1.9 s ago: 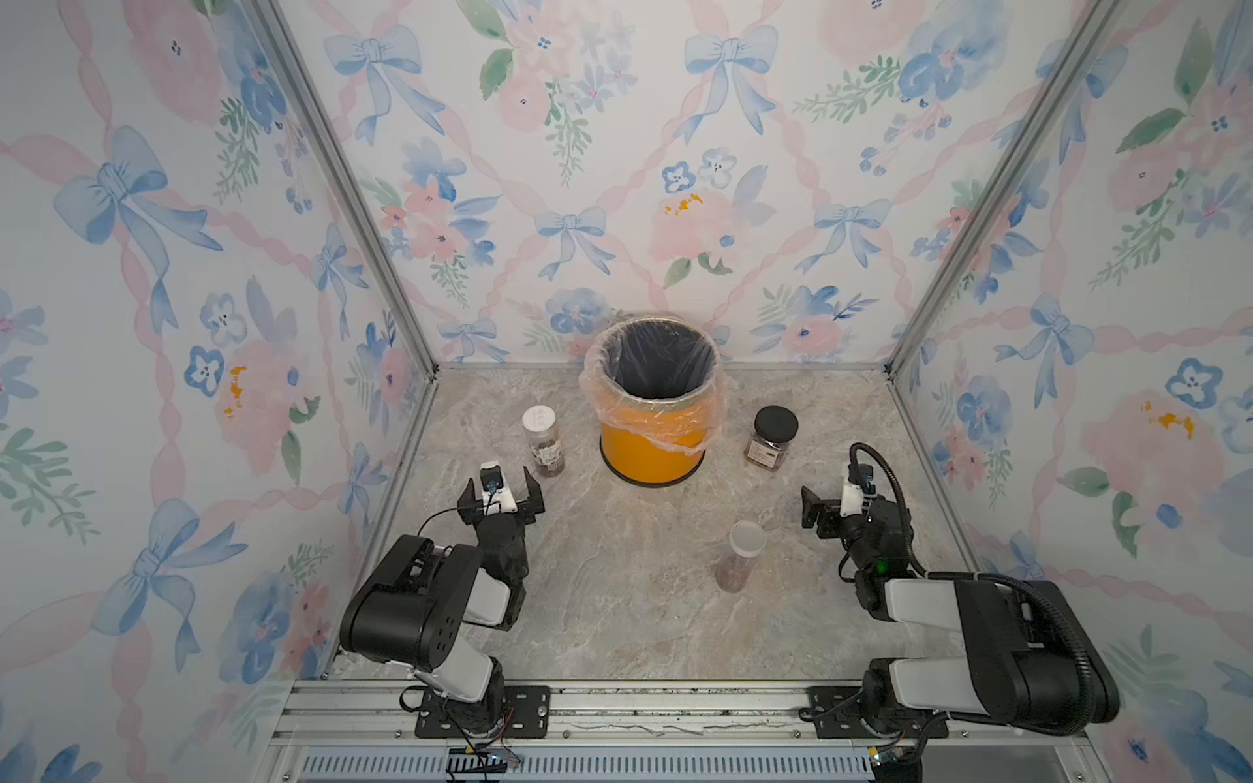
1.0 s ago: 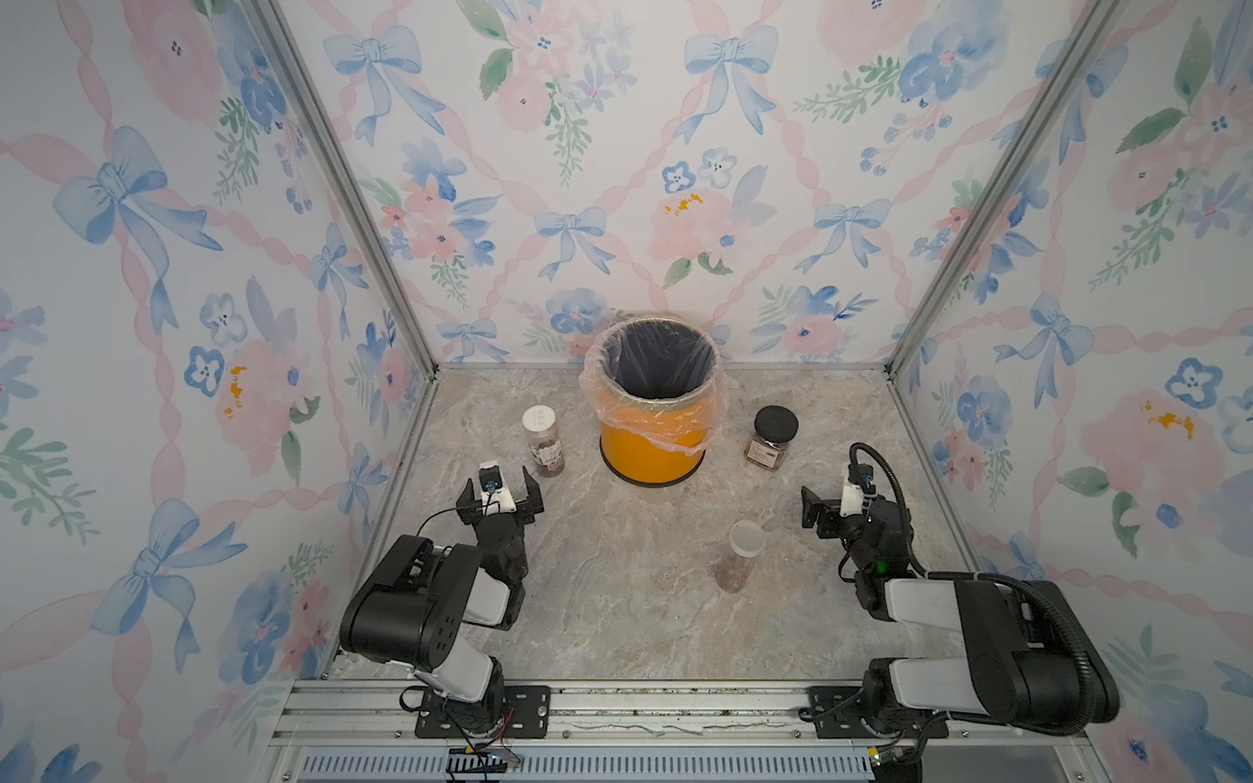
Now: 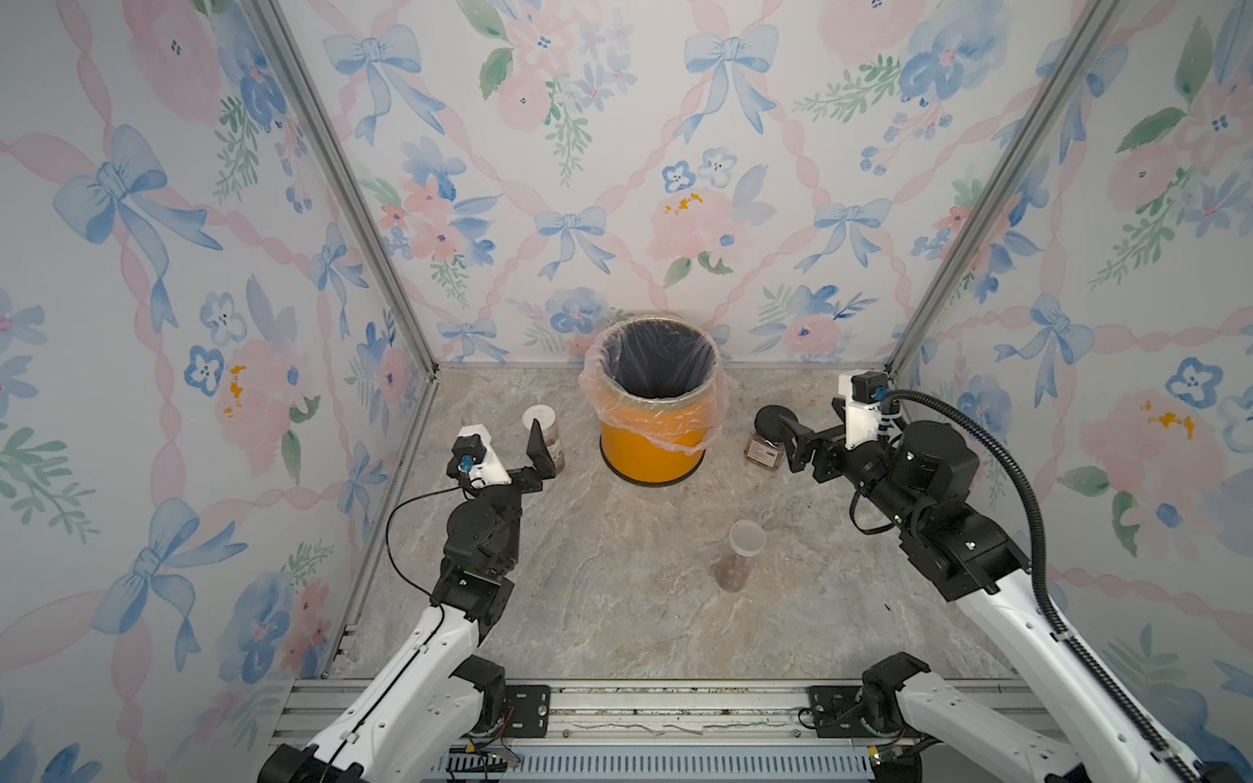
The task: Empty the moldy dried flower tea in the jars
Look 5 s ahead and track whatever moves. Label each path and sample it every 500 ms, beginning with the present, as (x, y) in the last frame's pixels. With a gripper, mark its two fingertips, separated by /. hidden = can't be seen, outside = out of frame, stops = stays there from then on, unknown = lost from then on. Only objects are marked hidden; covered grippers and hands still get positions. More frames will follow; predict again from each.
clear jar of dried flower tea: (738, 558) (738, 558) (738, 558) (738, 558) (738, 558) (721, 540) (709, 535) (701, 540) (696, 542) stops
translucent jar lid: (746, 536) hidden hidden hidden hidden (736, 515) (731, 516) (725, 518) stops
robot's left gripper: (479, 431)/(537, 423) (581, 463)/(628, 481) (595, 473)/(640, 494) (594, 476)/(640, 496) (597, 476)/(642, 498) (654, 504)/(688, 558) (685, 509)/(713, 566) (689, 507)/(717, 559) (691, 516)/(713, 558) (694, 523)/(709, 553) (683, 526)/(699, 554)
robot's right gripper: (778, 420)/(831, 403) (734, 547)/(775, 508) (730, 568)/(769, 531) (728, 558)/(760, 530) (731, 552)/(754, 531) (724, 517)/(746, 499) (713, 519)/(733, 501) (707, 524)/(727, 505) (704, 525)/(724, 507) (704, 524)/(724, 505) (701, 519)/(734, 489)

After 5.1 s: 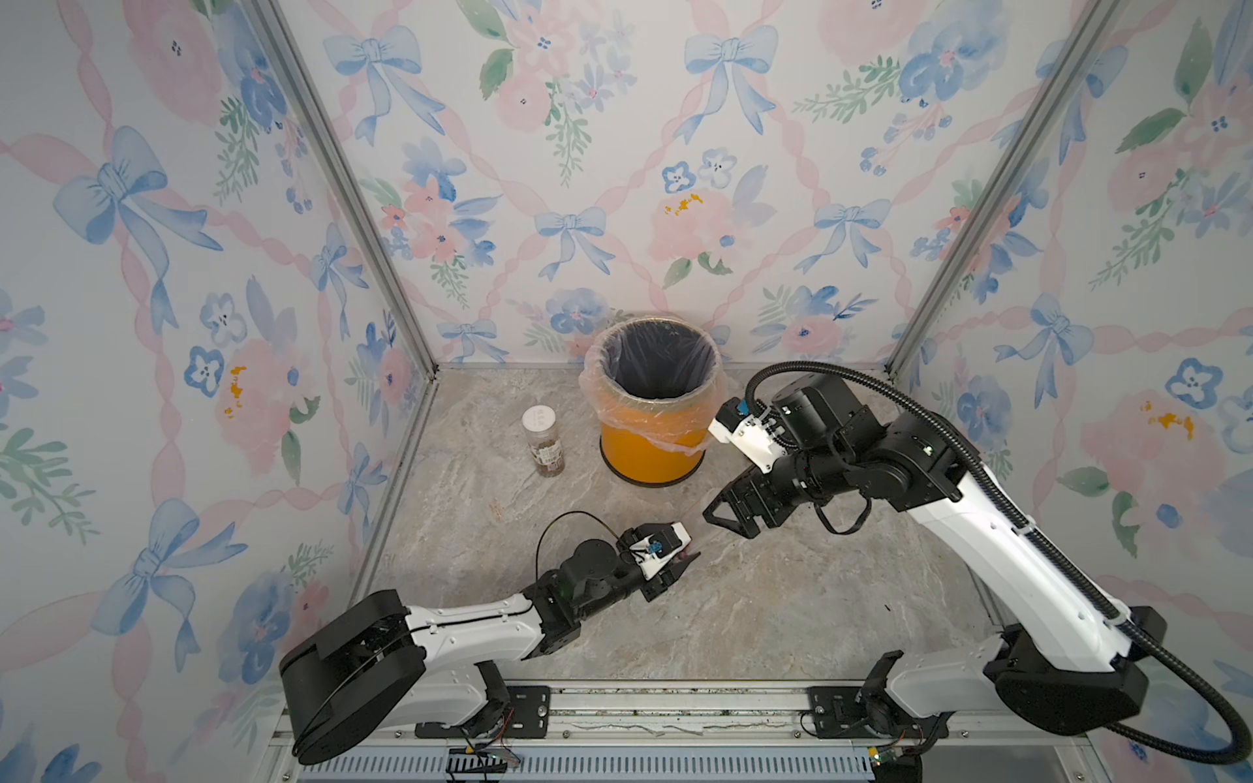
robot's left gripper: (680, 525)/(697, 553) (672, 519)/(690, 545) (672, 519)/(689, 546) (672, 526)/(688, 554) (674, 544)/(686, 573) (665, 536)/(679, 564) (654, 521)/(670, 547) (654, 521)/(670, 547) (658, 527)/(673, 553) stops
robot's right gripper: (707, 514)/(741, 485) (703, 510)/(738, 495) (700, 512)/(725, 501) (703, 523)/(722, 506) (713, 549)/(712, 516) (707, 537)/(709, 486) (689, 502)/(726, 488) (684, 509)/(711, 501) (689, 520)/(706, 504) (706, 545)/(698, 512) (697, 523)/(705, 475)

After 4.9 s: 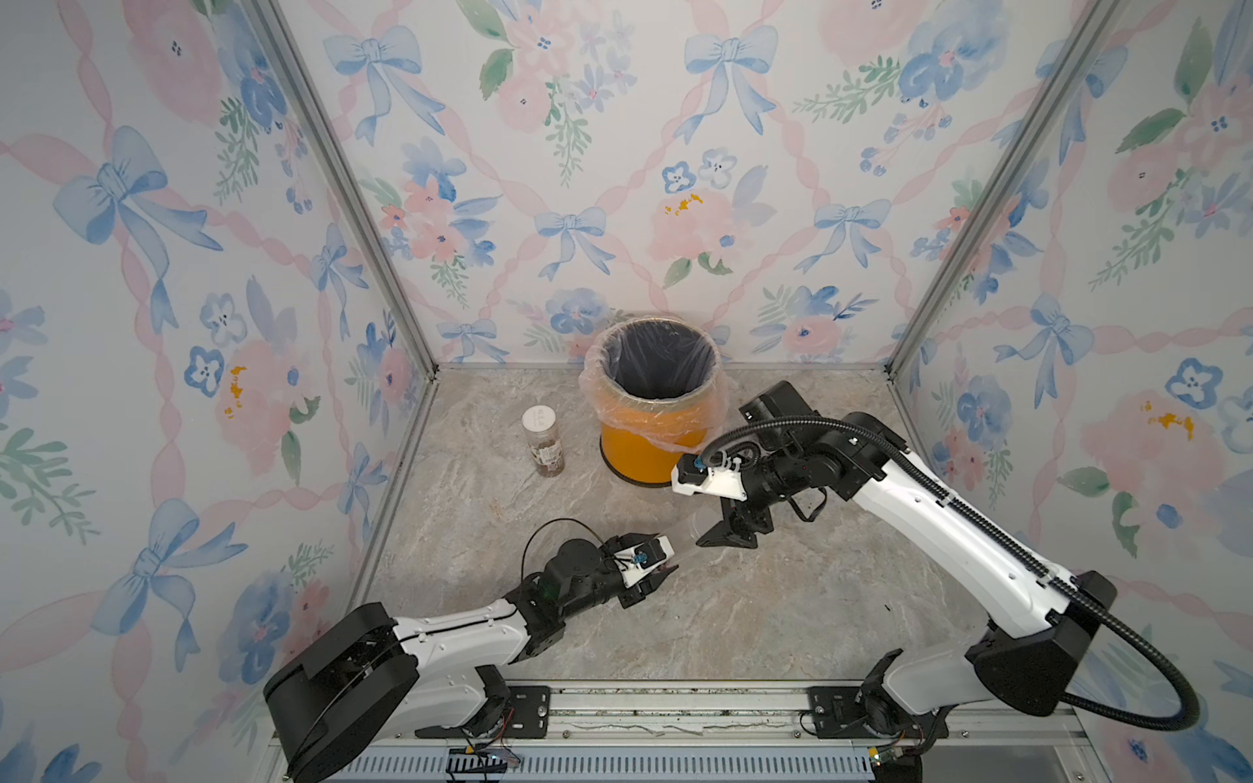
robot's right gripper: (700, 541)/(695, 491) (692, 506)/(728, 498) (685, 519)/(708, 515) (697, 537)/(707, 515) (708, 547)/(697, 513) (697, 502)/(718, 461) (691, 509)/(729, 500) (691, 524)/(713, 517) (706, 543)/(710, 514) stops

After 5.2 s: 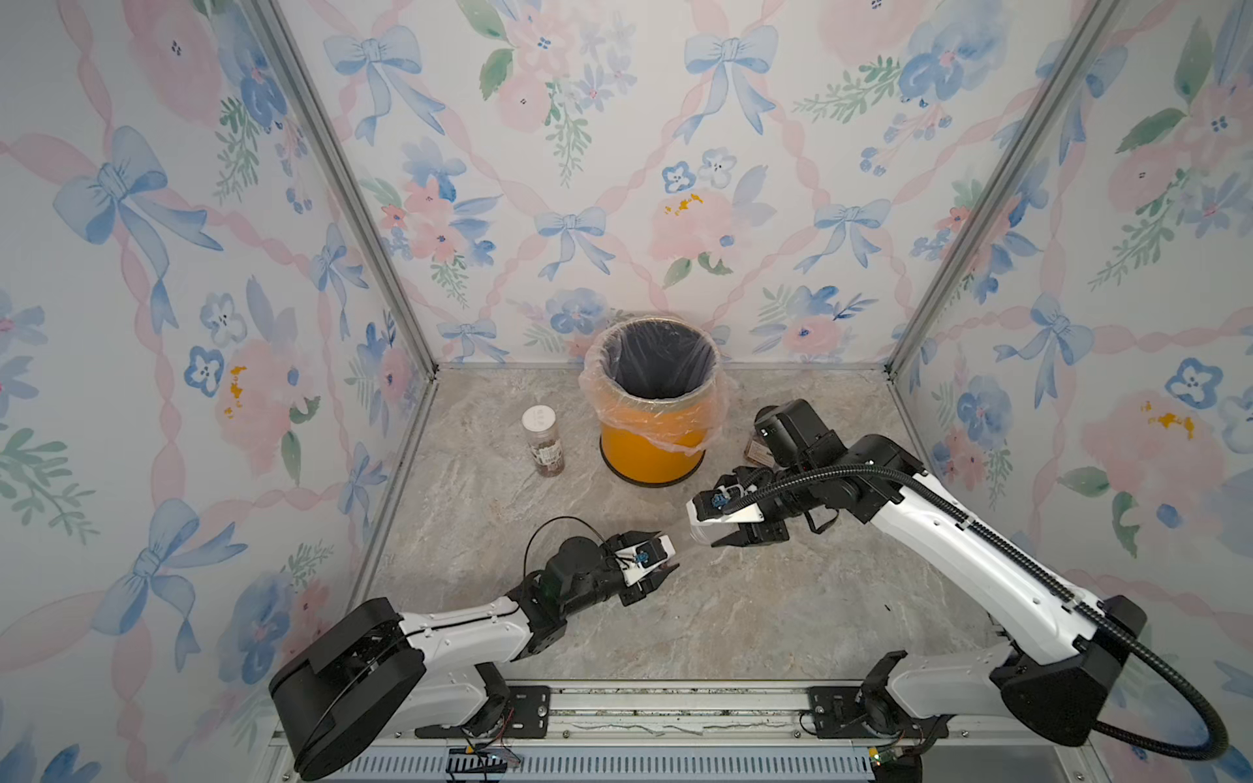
translucent jar lid: (709, 525) (709, 525) (709, 525) (709, 522) (709, 520) (709, 520) (711, 525) (713, 527) (738, 489) (754, 509) hidden
robot's right gripper: (714, 542)/(704, 507) (714, 545)/(703, 505) (708, 547)/(713, 489) (689, 519)/(728, 507) (692, 528)/(719, 520) (694, 533)/(714, 517) (709, 547)/(707, 512) (715, 545)/(708, 508) (727, 504)/(734, 474) (742, 505)/(764, 492) (743, 521)/(767, 512)

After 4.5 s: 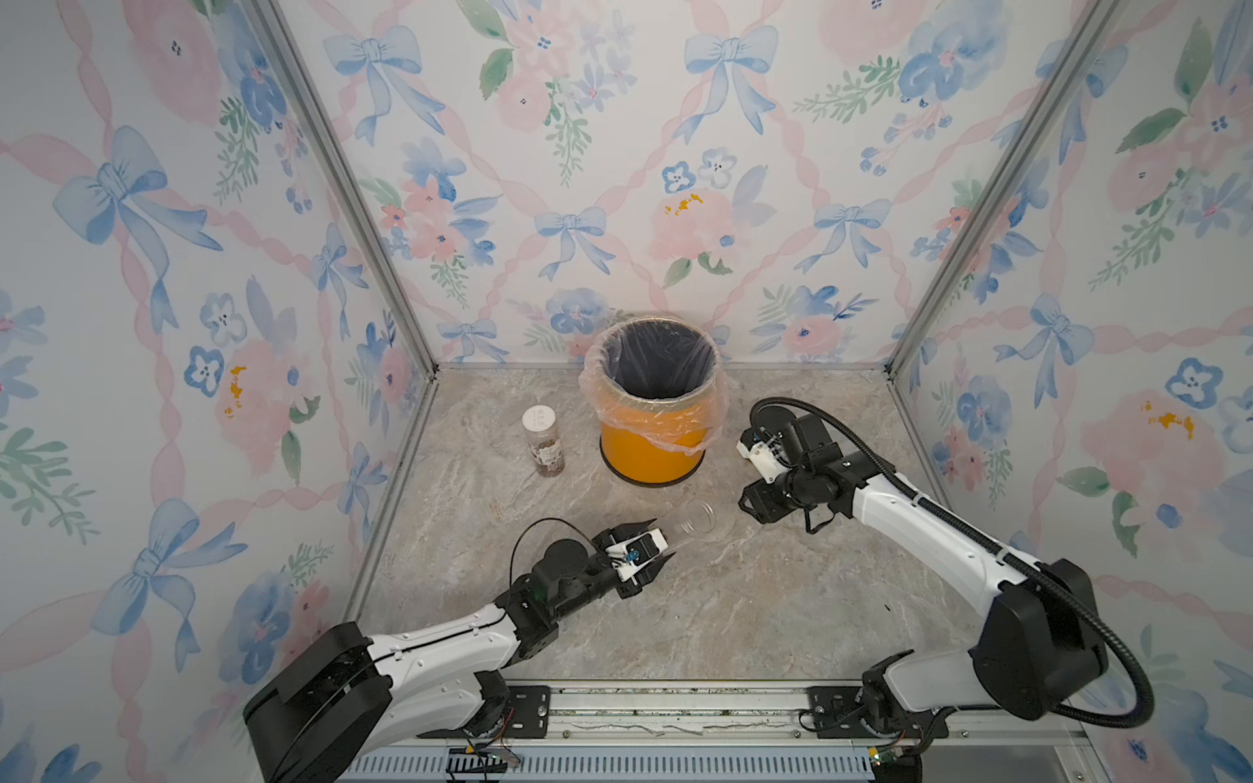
clear jar of dried flower tea: (671, 536) (665, 528) (658, 519) (652, 511) (646, 487) (652, 491) (655, 489) (657, 486) (712, 404) (709, 371) (707, 358)
robot's left gripper: (657, 523)/(672, 551) (652, 523)/(668, 551) (651, 523)/(668, 551) (646, 507)/(665, 533) (651, 488)/(671, 514) (659, 495)/(677, 523) (660, 496)/(678, 526) (651, 484)/(681, 528) (612, 464)/(657, 505) (603, 469)/(650, 504) (593, 469)/(641, 503)
robot's right gripper: (742, 505)/(764, 492) (743, 521)/(767, 512) (739, 531)/(771, 519) (729, 499)/(769, 476) (671, 531)/(691, 480) (645, 517)/(658, 461) (629, 512)/(637, 473) (630, 502)/(638, 476) (704, 397)/(725, 374) (709, 366)/(723, 341) (698, 365)/(696, 341)

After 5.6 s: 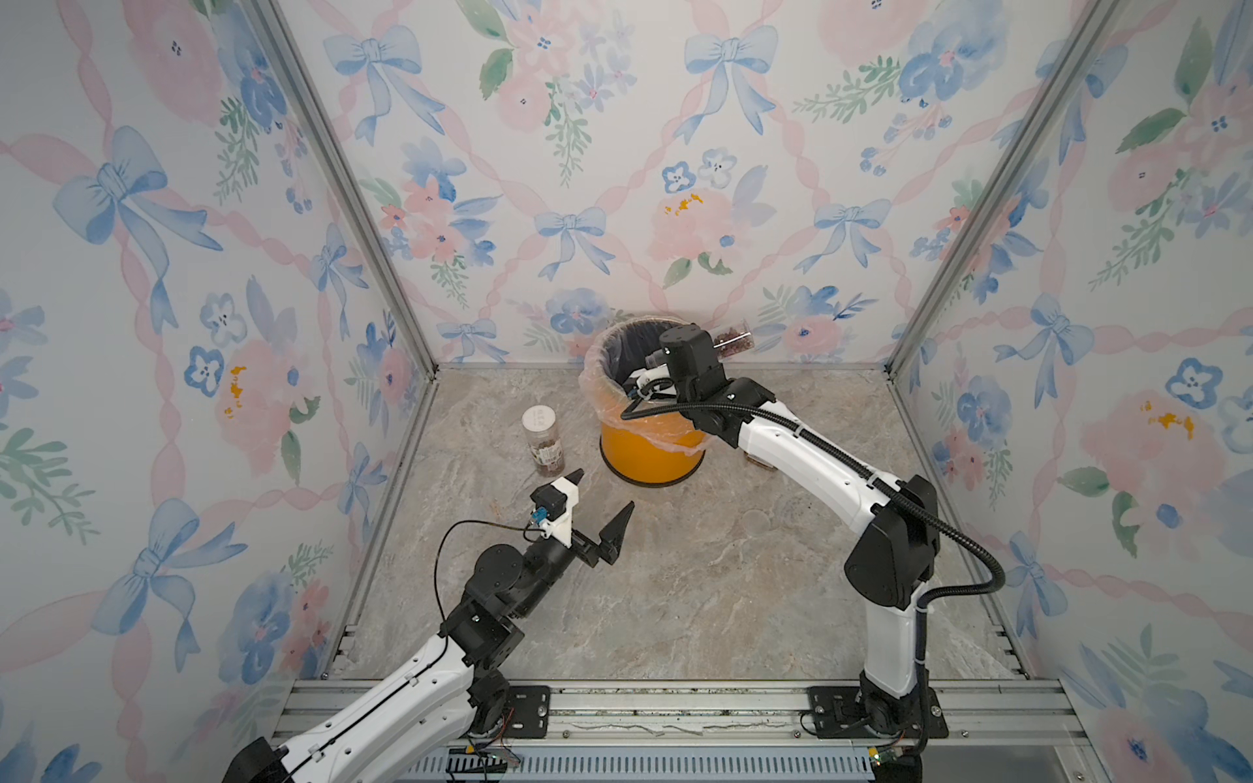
robot's left gripper: (583, 472)/(632, 504) (581, 471)/(629, 502) (579, 472)/(627, 502) (579, 471)/(627, 502) (576, 470)/(625, 501) (574, 470)/(623, 498) (557, 436)/(606, 448) (586, 366)/(617, 363) (611, 341)/(634, 332) (640, 346)/(656, 342) (656, 354)/(669, 350)

